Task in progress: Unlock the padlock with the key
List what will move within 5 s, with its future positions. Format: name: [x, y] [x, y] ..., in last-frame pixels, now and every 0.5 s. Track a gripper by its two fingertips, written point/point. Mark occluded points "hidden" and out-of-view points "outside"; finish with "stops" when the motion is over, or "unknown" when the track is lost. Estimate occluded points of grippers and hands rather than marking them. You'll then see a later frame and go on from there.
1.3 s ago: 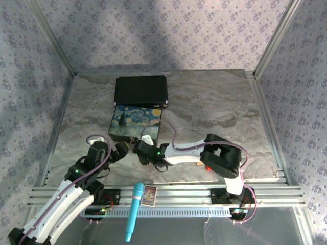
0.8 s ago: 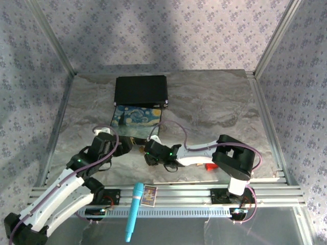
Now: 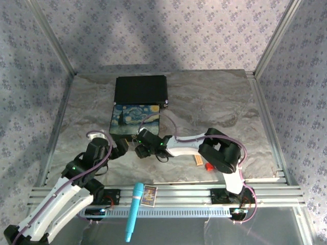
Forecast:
Starry Night painted box: [135, 123] [135, 123] [136, 123] [143, 124] [147, 123] [149, 122] [148, 120] [148, 119] [148, 118] [147, 117] [148, 116]
black case: [141, 92] [141, 92] [141, 92] [141, 92] [141, 92] [141, 91] [140, 90] [139, 89] [138, 89] [136, 88] [135, 87]
brass padlock: [135, 142] [134, 142] [137, 142] [149, 144] hidden hidden hidden hidden hidden hidden hidden
robot's left gripper: [108, 149]/[124, 143] [108, 149]/[124, 143] [108, 150]/[124, 144] [116, 139]/[135, 141] [134, 133]/[148, 143] [136, 136]/[144, 143] [139, 135]/[145, 141] stops
robot's right gripper: [139, 150]/[148, 145] [140, 149]/[146, 145] [142, 148]/[146, 146] [154, 150]/[158, 149] [162, 151]/[166, 150] [161, 148]/[164, 148] [157, 144]/[161, 145] [157, 143]/[160, 144] [156, 142]/[159, 143] [156, 139]/[159, 140] [158, 135]/[161, 137]

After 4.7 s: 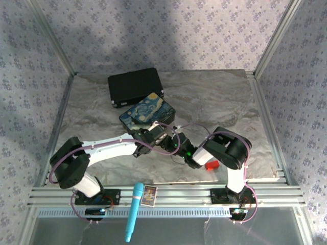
Starry Night painted box: [147, 116] [148, 115] [149, 114] [149, 114] [148, 114] [145, 114] [144, 114] [141, 114] stops
brass padlock: hidden hidden hidden hidden hidden [176, 137] [188, 140] stops
small silver key: hidden hidden hidden hidden hidden [180, 142] [191, 146] stops
robot's left gripper: [141, 135]/[145, 139] [142, 135]/[147, 139] [144, 133]/[148, 137] [144, 133]/[148, 137] [139, 132]/[144, 137] [131, 133]/[140, 140] [122, 130]/[135, 138] [111, 129]/[125, 135] [105, 126]/[124, 129] [81, 130]/[100, 124] [83, 125]/[101, 120]
robot's right gripper: [157, 137]/[159, 138] [161, 135]/[163, 136] [162, 131]/[163, 133] [166, 125]/[167, 127] [168, 132]/[171, 134] [174, 137]/[178, 137] [187, 144]/[195, 144] [189, 148]/[198, 148] [187, 128]/[205, 129] [225, 125]/[244, 129] [226, 121]/[243, 126]

